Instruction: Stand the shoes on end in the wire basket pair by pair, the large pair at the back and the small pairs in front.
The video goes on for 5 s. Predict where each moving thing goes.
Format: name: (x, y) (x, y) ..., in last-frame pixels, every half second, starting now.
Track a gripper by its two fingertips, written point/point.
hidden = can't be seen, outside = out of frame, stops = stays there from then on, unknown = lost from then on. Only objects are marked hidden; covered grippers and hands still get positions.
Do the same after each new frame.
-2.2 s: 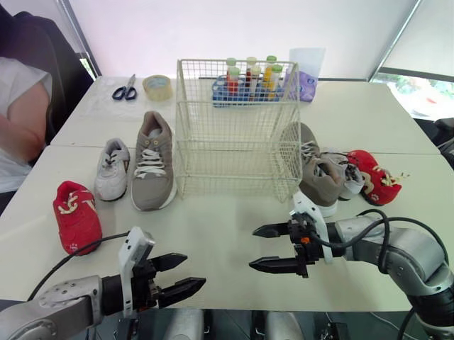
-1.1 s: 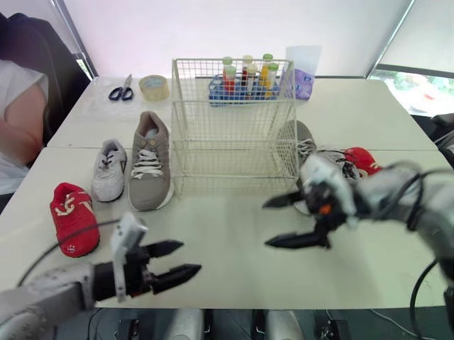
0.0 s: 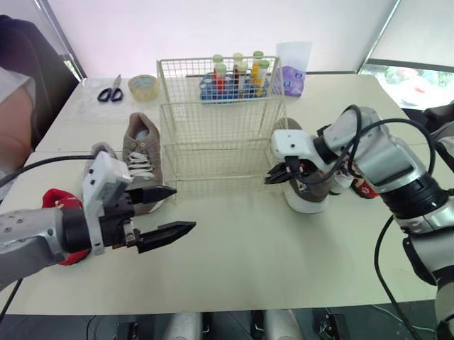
white wire basket: (223, 129) (222, 134) (221, 139) stops
large grey sneaker: (309, 169) (309, 169) (309, 169) (309, 169) (309, 169) (313, 140) (327, 78) (268, 40) (183, 37) (145, 20) (106, 4)
large grey sneaker: (144, 164) (144, 164) (144, 164) (144, 164) (144, 164) (144, 164) (144, 164) (140, 165) (135, 165) stops
small white shoe: (104, 172) (104, 172) (104, 172) (104, 172) (104, 172) (104, 172) (104, 172) (99, 174) (95, 176) stops
left gripper: (177, 191)/(196, 223) (181, 187)/(198, 219) (184, 184)/(200, 214) (227, 190)/(239, 225) (237, 203)/(249, 240) (231, 197)/(243, 232) (222, 176)/(233, 207) (162, 86)/(164, 104) (98, 0)/(92, 7) (89, 0)/(88, 3) (79, 0)/(84, 0)
right gripper: (267, 174)/(265, 182) (269, 155)/(266, 170) (270, 137)/(268, 157) (345, 140)/(318, 153) (333, 169)/(306, 178) (334, 147)/(314, 154) (362, 83)/(350, 88) (322, 23)/(310, 36) (258, 8)/(248, 29) (282, 21)/(276, 37) (305, 35)/(303, 44)

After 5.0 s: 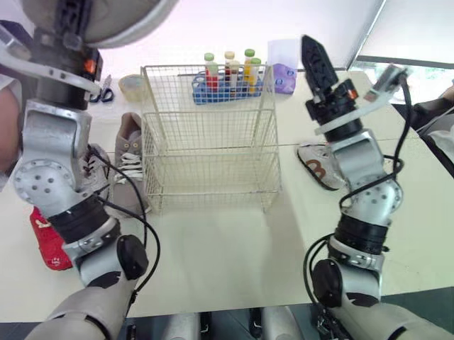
large grey sneaker: (106, 4) (149, 15) (202, 32) (213, 25) (230, 43) (246, 62) (249, 73) (246, 78) (241, 84) (243, 84) (248, 84)
left gripper: (79, 0)/(84, 0) (114, 17)/(116, 20) (157, 39)/(156, 46) (182, 64)/(174, 65) (166, 101)/(172, 110) (151, 138)/(171, 155) (147, 147)/(167, 162) (145, 145)/(165, 158) (126, 132)/(152, 145) (101, 127)/(117, 134) (123, 137)/(122, 141)
right gripper: (305, 35)/(303, 44) (251, 10)/(253, 17) (213, 0)/(220, 0) (241, 0)/(248, 0) (248, 22)/(246, 36) (255, 44)/(243, 73) (262, 48)/(247, 81) (273, 42)/(261, 80) (296, 34)/(286, 70) (288, 101)/(293, 141) (266, 154)/(276, 199)

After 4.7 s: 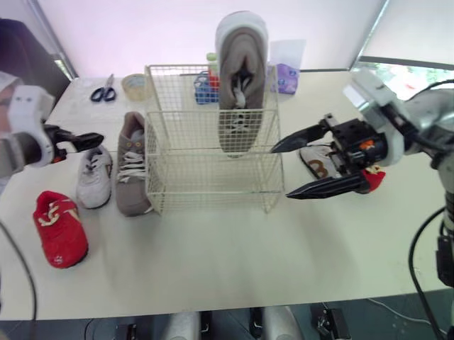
large grey sneaker: (243, 84) (251, 85) (251, 85) (251, 85) (252, 85) (257, 85) (261, 86) (258, 86) stops
large grey sneaker: (135, 165) (142, 160) (139, 157) (139, 153) (137, 144) (128, 105) (123, 13) (192, 30) (198, 54) (200, 67) (201, 80)
small white shoe: (327, 166) (337, 171) stops
small white shoe: (95, 176) (104, 171) (104, 171) (104, 171) (104, 171) (104, 171) (109, 169) hidden (109, 169) stops
small red shoe: (360, 167) (368, 173) stops
left gripper: (101, 136)/(104, 139) (138, 137)/(133, 142) (134, 132)/(131, 140) (137, 121)/(134, 127) (144, 129)/(139, 137) (123, 95)/(119, 106) (99, 0)/(99, 0) (170, 3)/(173, 4) (169, 23)/(188, 29) (162, 56)/(185, 68) (155, 88)/(183, 106)
right gripper: (270, 151)/(286, 195) (262, 157)/(269, 201) (263, 154)/(268, 198) (268, 150)/(273, 196) (281, 136)/(282, 183) (284, 128)/(282, 173) (316, 99)/(302, 136) (351, 95)/(333, 124) (347, 93)/(328, 122) (343, 91)/(324, 115) (339, 89)/(319, 108)

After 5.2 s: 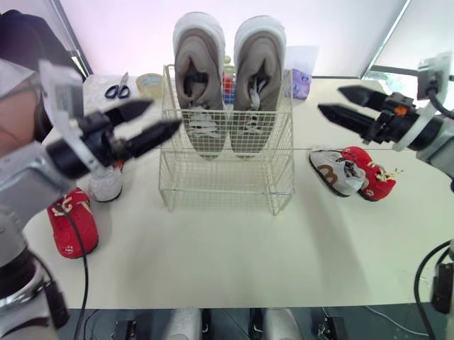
large grey sneaker: (258, 86) (254, 89) (254, 89) (254, 89) (249, 87) (248, 86) (248, 86) (248, 86) (245, 86) stops
large grey sneaker: (201, 86) (199, 89) (199, 89) (199, 89) (193, 88) (191, 87) (191, 87) (191, 87) (188, 86) stops
small white shoe: (337, 171) (337, 171) (337, 171) (333, 173) (378, 83) (319, 15) (233, 40) (214, 60) (208, 46) (202, 25) (241, 41)
small white shoe: (109, 169) (109, 172) (109, 172) (109, 172) (104, 174) (102, 174) (102, 174) (102, 174) (100, 175) stops
small red shoe: (368, 173) (368, 173) (368, 173) (368, 173) (365, 170) (364, 169) (364, 169) (364, 169) (361, 168) stops
left gripper: (152, 101)/(182, 122) (203, 162)/(233, 178) (224, 180)/(255, 203) (224, 193)/(253, 218) (198, 172)/(224, 199) (125, 36)/(128, 59) (158, 29)/(153, 42) (179, 58)/(172, 63) (181, 46)/(175, 52) (180, 23)/(177, 32) (183, 71)/(192, 80)
right gripper: (338, 88)/(317, 106) (382, 159)/(340, 161) (363, 175)/(333, 181) (345, 174)/(327, 180) (381, 86)/(365, 93) (331, 13)/(316, 20) (270, 33)/(256, 63) (265, 37)/(244, 92) (264, 20)/(247, 57) (262, 0)/(252, 7) (285, 13)/(276, 22)

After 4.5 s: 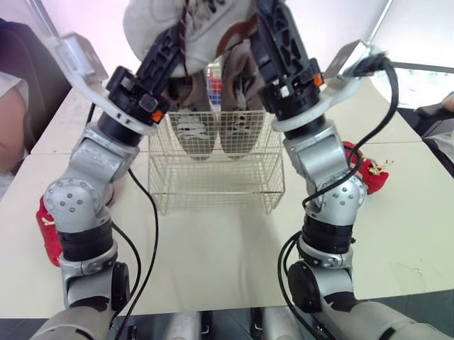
large grey sneaker: (242, 85) (242, 85) (242, 85) (242, 85) (242, 85) (243, 85) (246, 85) (250, 84) stops
large grey sneaker: (185, 86) (185, 86) (185, 86) (185, 86) (185, 86) (186, 85) (190, 85) (193, 84) (194, 84) stops
small white shoe: (202, 25) (241, 41) (280, 57) (266, 109) (253, 135) (249, 143) (251, 142) (253, 142) (254, 142) (254, 142) (260, 142)
small white shoe: (96, 176) (96, 176) (96, 176) (96, 176) (96, 176) (97, 175) (99, 175) (100, 174) (101, 174) (86, 141) (82, 39)
left gripper: (180, 23)/(177, 32) (183, 71)/(192, 80) (186, 119)/(206, 128) (193, 154)/(215, 165) (189, 164)/(210, 178) (177, 162)/(195, 175) (145, 161)/(154, 170) (114, 160)/(114, 166) (102, 167)/(98, 171) (82, 136)/(78, 143) (53, 18)/(46, 32)
right gripper: (262, 0)/(252, 7) (285, 13)/(276, 22) (308, 26)/(300, 36) (286, 79)/(279, 94) (272, 94)/(266, 117) (268, 99)/(267, 136) (264, 131)/(270, 174) (260, 164)/(273, 212) (261, 174)/(273, 221) (267, 158)/(274, 203) (280, 115)/(283, 151)

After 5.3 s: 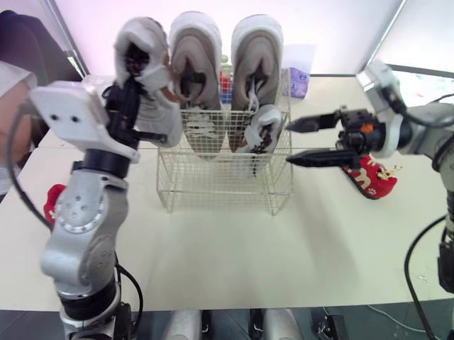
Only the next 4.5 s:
large grey sneaker: (251, 84) (259, 86) (259, 86) (259, 86) (259, 86) (259, 86) (258, 87) (256, 88) (253, 88) (242, 86)
large grey sneaker: (197, 84) (205, 85) (205, 85) (201, 86) (201, 86) (201, 86) (200, 86) (198, 87) (195, 88) (184, 87)
small white shoe: (260, 142) (260, 142) (260, 142) (260, 142) (260, 142) (260, 142) (260, 142) (260, 142) (258, 142) (247, 141)
small white shoe: (150, 82) (184, 93) (199, 130) (198, 139) (201, 143) (202, 144) (201, 144) (200, 145) (198, 145) (189, 146)
small red shoe: (366, 171) (370, 174) (370, 174) (370, 174) (370, 174) (370, 174) (369, 174) (368, 174) (376, 154) (417, 58)
left gripper: (119, 74)/(133, 73) (162, 92)/(175, 93) (180, 123)/(191, 125) (171, 130)/(196, 135) (150, 139)/(175, 144) (172, 136)/(200, 149) (195, 153)/(223, 172) (216, 175)/(242, 200) (215, 177)/(242, 204) (131, 98)/(164, 113)
right gripper: (285, 127)/(285, 159) (298, 140)/(294, 171) (302, 137)/(295, 168) (296, 139)/(290, 169) (296, 141)/(290, 167) (366, 117)/(346, 128) (381, 131)/(358, 138) (377, 157)/(356, 162) (382, 159)/(362, 163) (422, 67)/(403, 74)

